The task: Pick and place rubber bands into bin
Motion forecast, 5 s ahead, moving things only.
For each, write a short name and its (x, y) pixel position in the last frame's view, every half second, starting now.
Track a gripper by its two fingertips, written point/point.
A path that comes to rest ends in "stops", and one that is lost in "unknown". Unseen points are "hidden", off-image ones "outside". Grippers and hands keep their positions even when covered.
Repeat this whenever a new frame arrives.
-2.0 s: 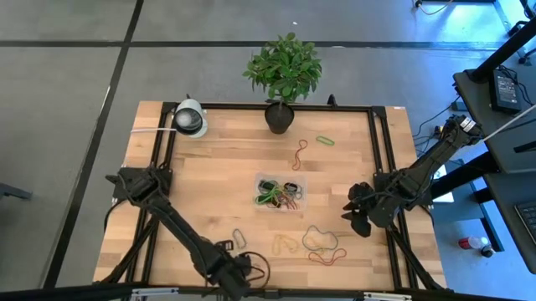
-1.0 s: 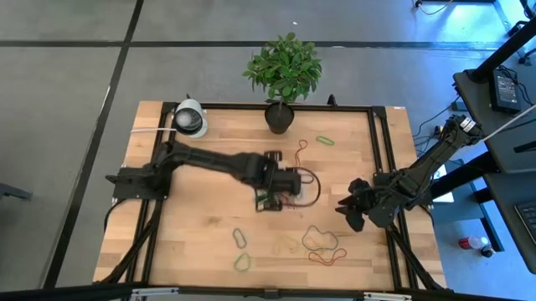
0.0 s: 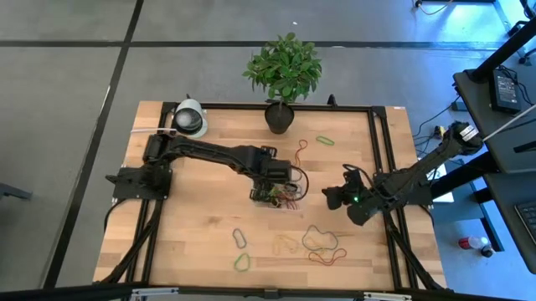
narrow green band: (325, 140) (325, 140) (325, 140) (325, 140) hidden hidden hidden hidden (285, 196) stops
robot's left gripper: (270, 171)/(268, 181) (265, 156)/(264, 164) (248, 150)/(251, 155) (245, 161)/(249, 166) (238, 174)/(242, 180) (231, 187)/(234, 193) (230, 193)/(232, 200) (229, 198)/(230, 206) (233, 207)/(233, 215) (238, 230)/(237, 238) (237, 230)/(237, 234)
robot's right gripper: (322, 191)/(327, 190) (315, 155)/(322, 151) (325, 147)/(330, 143) (327, 147)/(330, 143) (334, 138)/(334, 137) (319, 164)/(319, 164) (295, 192)/(295, 192) (291, 195)/(292, 193) (291, 202)/(296, 197) (317, 210)/(321, 204) (332, 223)/(334, 216)

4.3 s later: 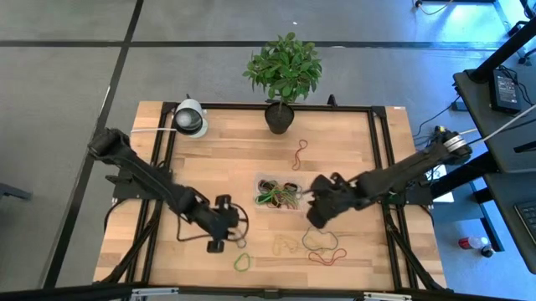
small gray band: (240, 238) hidden hidden hidden hidden hidden (278, 193) stops
robot's left gripper: (236, 226)/(235, 234) (238, 229)/(238, 236) (241, 235)/(241, 235) (268, 219)/(268, 219) (279, 184)/(279, 184) (277, 183)/(280, 189) (272, 182)/(275, 190) (250, 196)/(253, 205) (224, 189)/(228, 197) (220, 195)/(223, 202) (221, 192)/(224, 200)
robot's right gripper: (308, 204)/(312, 198) (326, 220)/(329, 212) (343, 226)/(345, 219) (351, 235)/(352, 233) (349, 236)/(349, 234) (349, 238)/(349, 236) (343, 237)/(343, 235) (330, 238)/(330, 233) (322, 246)/(324, 236) (317, 248)/(320, 241) (318, 244)/(318, 243)

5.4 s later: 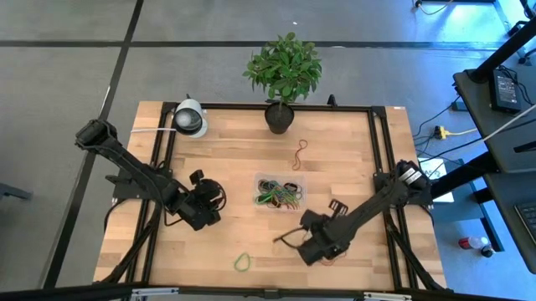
robot's left gripper: (222, 190)/(225, 197) (223, 192)/(226, 199) (224, 192)/(226, 200) (224, 192)/(226, 200) (232, 201)/(234, 209) (248, 217)/(249, 226) (249, 245)/(250, 254) (239, 257)/(240, 260) (251, 248)/(251, 248) (271, 197)/(271, 197) (275, 176)/(276, 177)
robot's right gripper: (323, 226)/(323, 226) (292, 188)/(292, 188) (285, 191)/(285, 191) (279, 197)/(281, 194) (283, 200)/(287, 192) (320, 200)/(323, 193) (340, 215)/(341, 208) (343, 220)/(343, 212) (343, 220)/(343, 212) (338, 214)/(339, 206) (328, 200)/(330, 193)

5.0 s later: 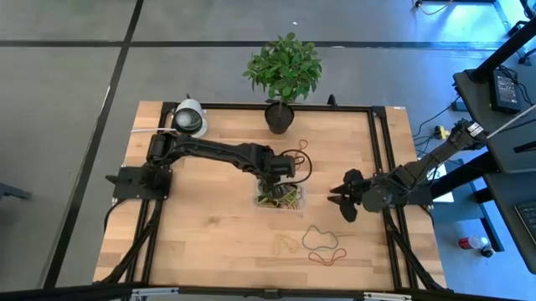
robot's left gripper: (275, 176)/(276, 177) (273, 167)/(273, 175) (246, 154)/(247, 162) (233, 156)/(234, 163) (232, 159)/(234, 166) (233, 154)/(235, 161) (237, 152)/(239, 158) (238, 150)/(240, 157) (237, 151)/(239, 158) (238, 159)/(241, 166) (253, 169)/(256, 176)
robot's right gripper: (328, 200)/(330, 193) (321, 169)/(326, 166) (303, 147)/(310, 144) (295, 150)/(302, 147) (301, 153)/(303, 153) (304, 138)/(304, 138) (296, 158)/(296, 158) (291, 185)/(291, 185) (290, 196)/(292, 193) (290, 198)/(294, 189) (289, 201)/(290, 191)

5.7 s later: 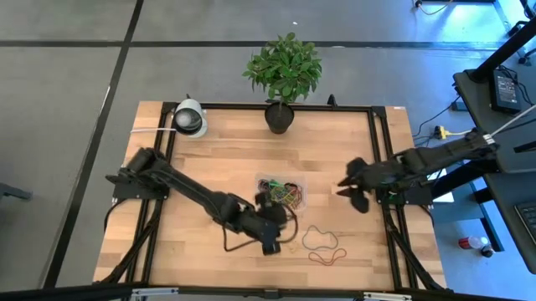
robot's left gripper: (284, 216)/(285, 225) (282, 237)/(282, 245) (280, 245)/(280, 245) (290, 230)/(290, 230) (282, 236)/(284, 241) (274, 242)/(277, 250) (270, 248)/(270, 248) (286, 227)/(286, 227) (299, 189)/(299, 189) (291, 175)/(291, 175) (290, 191)/(290, 193)
robot's right gripper: (336, 195)/(337, 187) (350, 200)/(350, 195) (350, 200)/(350, 195) (350, 200)/(350, 195) (348, 196)/(349, 192) (348, 196)/(349, 191) (348, 196)/(349, 191) (348, 196)/(349, 191) (348, 196)/(348, 192) (346, 199)/(348, 195) (345, 199)/(346, 195)

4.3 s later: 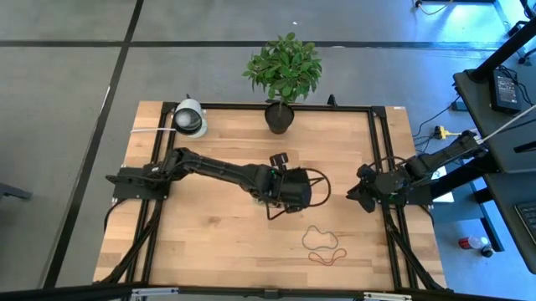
robot's left gripper: (296, 178)/(296, 178) (291, 185)/(291, 185) (287, 203)/(286, 210) (287, 216)/(282, 224) (288, 213)/(283, 220) (286, 212)/(285, 214) (287, 210)/(287, 210) (288, 202)/(288, 202) (279, 191)/(279, 192) (282, 187)/(283, 195) (312, 197)/(312, 200)

